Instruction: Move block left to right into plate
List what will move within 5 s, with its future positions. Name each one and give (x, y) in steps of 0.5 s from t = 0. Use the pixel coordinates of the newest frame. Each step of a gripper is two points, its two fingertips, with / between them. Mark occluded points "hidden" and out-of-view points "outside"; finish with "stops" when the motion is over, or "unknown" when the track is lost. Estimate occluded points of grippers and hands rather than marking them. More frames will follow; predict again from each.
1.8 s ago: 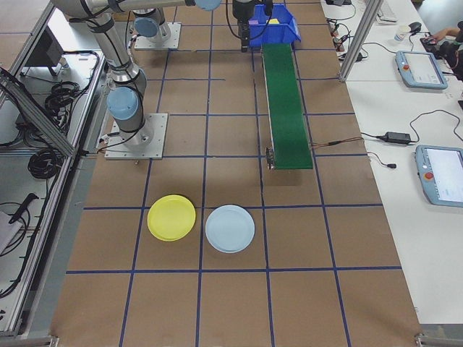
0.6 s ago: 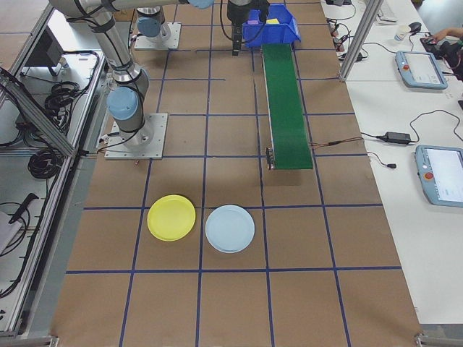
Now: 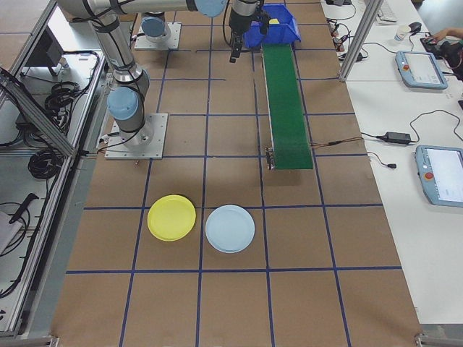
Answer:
robot's left gripper: (258, 4)/(260, 14) (257, 18)/(259, 28) (255, 30)/(256, 33) (257, 18)/(258, 21) outside/(249, 3) (261, 13)/(262, 16) (279, 33)/(280, 36) (280, 35)/(284, 44) (283, 25)/(287, 35) outside/(280, 6) outside/(277, 8)
robot's right gripper: (232, 46)/(233, 62) (232, 47)/(232, 63) (234, 47)/(233, 64) (237, 46)/(234, 61) (244, 47)/(241, 62) (252, 50)/(249, 65) (254, 50)/(251, 65) stops

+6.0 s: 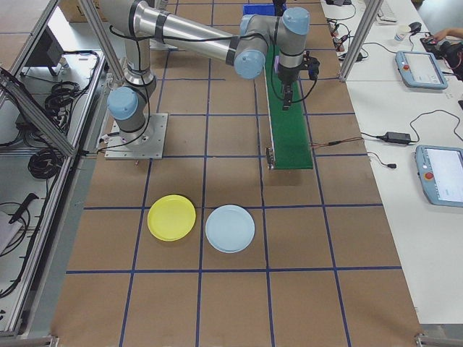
purple block: (281, 64) (282, 70) (282, 75) (283, 79) (284, 84) (285, 89) (286, 93) (286, 98) (287, 103) (288, 108) (288, 113)
yellow block: hidden hidden (274, 22) (277, 18) (279, 13) (281, 27) (282, 43) (283, 47) (283, 51) (284, 55) (284, 59)
robot's left gripper: (279, 17)/(281, 27) (274, 24)/(276, 30) (273, 26)/(274, 28) (275, 2)/(276, 4) (279, 15)/(279, 18) (281, 38)/(283, 43) (280, 37)/(283, 46) (272, 13)/(274, 23) outside/(252, 3) outside outside
robot's right gripper: (284, 93)/(286, 109) (289, 105)/(292, 121) (294, 103)/(298, 121) (292, 105)/(298, 123) (294, 101)/(297, 120) (295, 97)/(297, 116) (294, 96)/(295, 115) (294, 96)/(295, 115) (294, 95)/(296, 115) (293, 98)/(295, 117) (291, 100)/(292, 119)

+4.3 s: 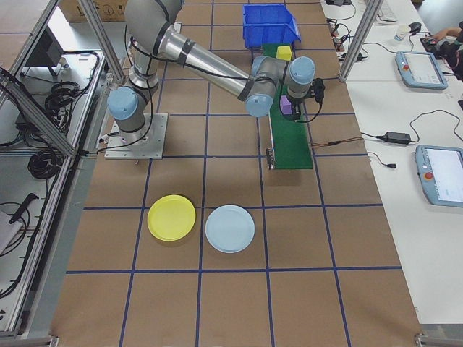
purple block: (287, 106) (288, 110) (289, 115) (290, 121) (284, 139) (266, 174) (247, 208) (240, 217) (234, 222) (229, 228) (228, 228)
yellow block: (284, 54) (284, 58) (285, 62) (286, 66) (287, 72) (288, 77) (289, 83) (289, 88) (290, 93) (291, 98) (291, 104)
robot's right gripper: (294, 96)/(295, 116) (292, 99)/(294, 118) (289, 105)/(291, 119) (290, 117)/(292, 125) (294, 128)/(295, 132) (273, 153)/(275, 159) (242, 200)/(245, 210) (231, 209)/(235, 233) (236, 197)/(236, 221) (266, 155)/(267, 177) (291, 112)/(294, 132)

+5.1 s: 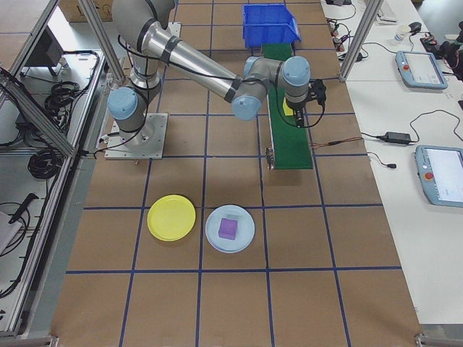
yellow block: (292, 106) (292, 112) (293, 117) (276, 134) (254, 153) (232, 172) (173, 209) (168, 212) stops
robot's right gripper: (295, 104)/(299, 123) (297, 97)/(305, 114) (298, 116)/(299, 118) (296, 125)/(296, 127) (256, 162)/(256, 165) (197, 194)/(196, 199) (175, 200)/(168, 219) (178, 202)/(170, 224) (197, 187)/(190, 209) (230, 134)/(229, 154) (257, 75)/(257, 92)

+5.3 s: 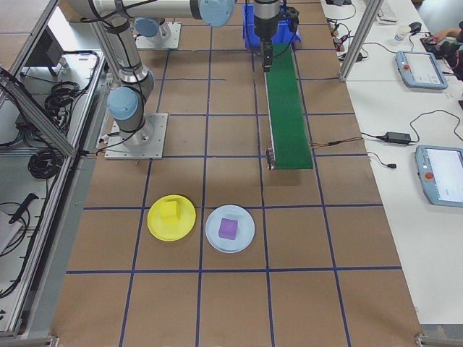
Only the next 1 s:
robot's right gripper: (263, 56)/(266, 72) (262, 39)/(264, 55) (262, 39)/(263, 55)

